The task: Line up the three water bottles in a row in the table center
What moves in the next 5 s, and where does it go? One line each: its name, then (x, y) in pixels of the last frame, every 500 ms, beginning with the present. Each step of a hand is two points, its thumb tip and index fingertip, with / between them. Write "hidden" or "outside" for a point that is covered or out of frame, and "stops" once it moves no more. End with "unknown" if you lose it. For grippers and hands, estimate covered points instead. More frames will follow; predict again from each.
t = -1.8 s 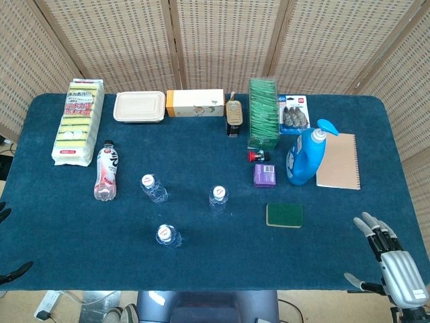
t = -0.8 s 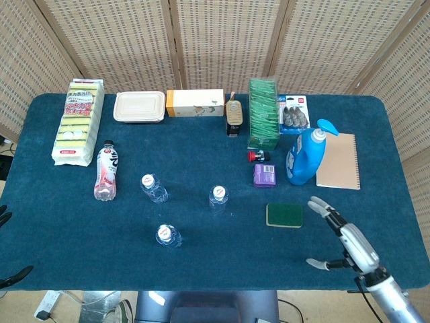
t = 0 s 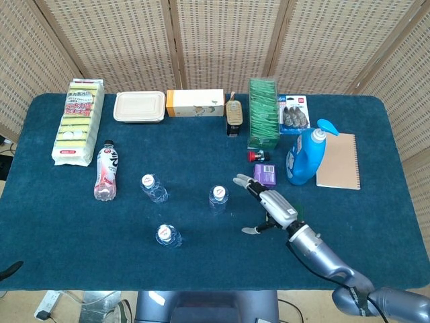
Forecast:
clear water bottle with white cap: (218, 199) (218, 199) (222, 203) (243, 205) (256, 207) (246, 209) (236, 208) (241, 207) (245, 207) stops
left robot hand: (23, 262)/(0, 210) (21, 260)/(0, 208) (20, 260)/(0, 208) (22, 262)/(0, 209) (23, 264)/(0, 210) (25, 265)/(1, 211) (31, 267)/(12, 212) (58, 273)/(52, 217) (105, 280)/(110, 224) (130, 270)/(134, 216) (153, 260)/(158, 208)
right robot hand: (242, 229)/(233, 180) (221, 219)/(214, 172) (218, 215)/(215, 189) (238, 214)/(235, 194) (250, 217)/(247, 195) (260, 219)/(257, 182) (289, 228)/(290, 176) (330, 248)/(339, 194) (350, 262)/(363, 209) (352, 264)/(365, 209) (353, 265)/(366, 209)

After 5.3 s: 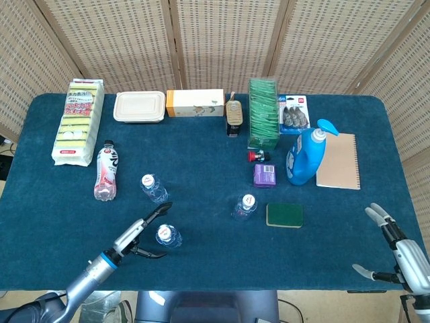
clear water bottle with white cap: (169, 236) (169, 235) (175, 219) (203, 206) (216, 205) (218, 206) (218, 205) (214, 207) stops
left robot hand: (167, 254)/(171, 205) (175, 244)/(179, 227) (179, 225)/(184, 209) (209, 213)/(212, 196) (222, 212)/(225, 194) (224, 215)/(227, 196) (223, 214)/(228, 192) (220, 216)/(225, 181) (216, 220)/(220, 173) (186, 213)/(186, 158) (138, 198)/(133, 137)
right robot hand: (353, 265)/(365, 209) (351, 266)/(363, 210) (351, 266)/(363, 210) (358, 259)/(376, 205) (364, 254)/(385, 201) (363, 255)/(383, 202) (363, 256)/(382, 202) (363, 256)/(383, 202) (365, 256)/(385, 203) (365, 257)/(383, 205) (363, 258)/(377, 208)

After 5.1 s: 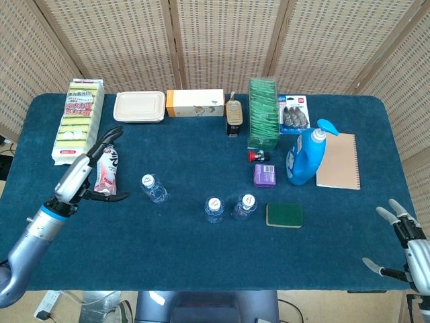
clear water bottle with white cap: (154, 188) (154, 188) (154, 188) (154, 191) (158, 201) (170, 209) (178, 211) stops
left robot hand: (129, 194)/(122, 133) (136, 204)/(130, 153) (149, 202)/(141, 158) (161, 200)/(157, 171) (167, 208)/(167, 194) (179, 218)/(180, 202) (187, 220)/(189, 202) (191, 222)/(196, 200) (190, 224)/(196, 187) (189, 227)/(194, 186) (181, 226)/(186, 183)

